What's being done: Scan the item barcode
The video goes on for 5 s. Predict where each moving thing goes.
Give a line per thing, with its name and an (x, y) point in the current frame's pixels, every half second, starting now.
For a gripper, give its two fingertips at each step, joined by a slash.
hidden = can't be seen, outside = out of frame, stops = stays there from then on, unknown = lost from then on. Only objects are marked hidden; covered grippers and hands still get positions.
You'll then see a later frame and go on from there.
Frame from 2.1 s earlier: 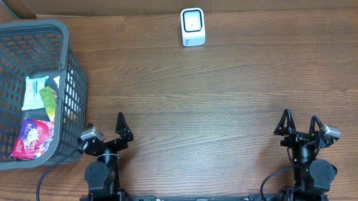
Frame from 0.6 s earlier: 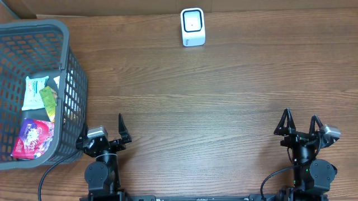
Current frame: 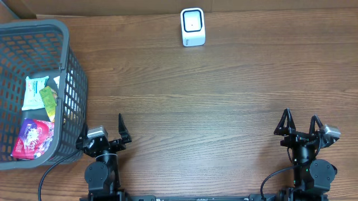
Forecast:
robot's left gripper: (88, 123)/(118, 116) (88, 123)/(118, 116) (88, 122)/(119, 116) (95, 119)/(126, 118) (93, 117)/(125, 117) (82, 79)/(118, 80) (74, 60)/(113, 62) (73, 57)/(112, 57) outside/(10, 86) (11, 108)/(26, 90) (29, 105)/(44, 94)
robot's right gripper: (287, 110)/(313, 116) (287, 110)/(313, 116) (289, 109)/(316, 116) (293, 109)/(320, 117) (291, 110)/(319, 118) (295, 98)/(328, 103) (295, 61)/(326, 69) (288, 55)/(316, 62) (288, 61)/(316, 70) (289, 64)/(318, 73) (289, 64)/(318, 73)

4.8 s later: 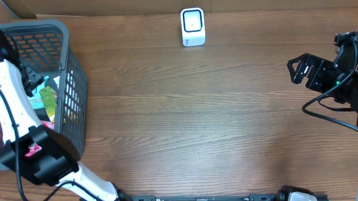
green snack packet: (49, 103) (49, 103) (49, 103) (42, 96) (68, 62) (111, 50) (159, 82) (188, 102) stops
robot's left gripper: (20, 100)/(36, 87) (40, 104)/(54, 93) (51, 107)/(56, 103) (44, 98)/(45, 98) (36, 54)/(36, 54) (139, 47)/(139, 47) (186, 86)/(186, 86) (185, 94)/(193, 94) (135, 48)/(151, 43) outside/(20, 61) (28, 111)/(48, 89)

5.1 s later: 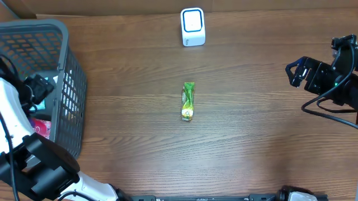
white tube with gold cap: (67, 99) (67, 99) (68, 98) (64, 95) (56, 70) (95, 50) (168, 87) (169, 100) (169, 104) stops
pink and purple pack: (31, 138) (32, 138) (35, 138) (39, 138) stops
light teal wipes packet: (34, 94) hidden hidden (41, 97) stops
robot's left gripper: (32, 113)/(52, 92) (54, 106)/(73, 91) (58, 109)/(75, 96) (71, 109)/(73, 107) (36, 74)/(38, 73) (115, 56)/(116, 56) (164, 97)/(165, 97) (161, 105)/(174, 102) (107, 60)/(126, 53) (26, 111)/(42, 94) (43, 125)/(55, 111)

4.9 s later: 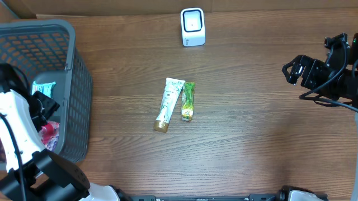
pink and purple pack: (39, 138) (39, 138) (39, 138) (39, 138) hidden hidden hidden (60, 128) stops
robot's left gripper: (43, 125)/(55, 111) (53, 136)/(64, 123) (57, 130)/(57, 130) (25, 106)/(27, 104) (40, 137)/(62, 116) (50, 145)/(69, 126) (57, 135)/(57, 135) (28, 101)/(28, 101) (40, 123)/(62, 105) (53, 130)/(74, 112) (65, 122)/(65, 122)

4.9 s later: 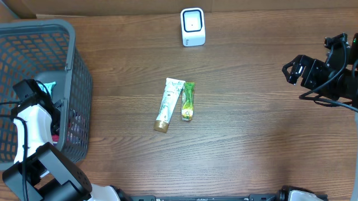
pink and purple pack: (60, 127) (60, 127) (60, 125) (60, 124) (57, 122) (49, 113) (56, 101) (65, 100) (65, 100) (65, 100) (57, 95)
robot's left gripper: (65, 122)/(65, 121) (58, 119)/(58, 119) (31, 120)/(55, 99) (42, 137)/(63, 117) (55, 124)/(56, 124) (28, 104)/(28, 104) outside/(4, 66) (22, 105)/(43, 87) (43, 113)/(62, 96) (54, 115)/(73, 98) (68, 105)/(68, 105)

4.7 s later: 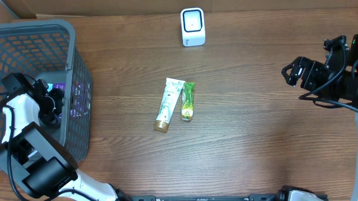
white tube with gold cap: (169, 104) (169, 104) (169, 104) (169, 104) (169, 104) (172, 104) (176, 104) stops
pink and purple pack: (65, 100) (51, 91) (38, 81) (78, 87) (123, 101) (146, 110) (152, 114) stops
robot's left gripper: (64, 108)/(71, 101) (64, 108)/(64, 108) (9, 76)/(9, 76) (75, 93)/(76, 93) (127, 102)/(128, 101) (137, 117)/(137, 117) (143, 124)/(155, 118) (77, 68)/(111, 55) (1, 91)/(29, 69) (14, 81)/(44, 70) (33, 89)/(62, 84)

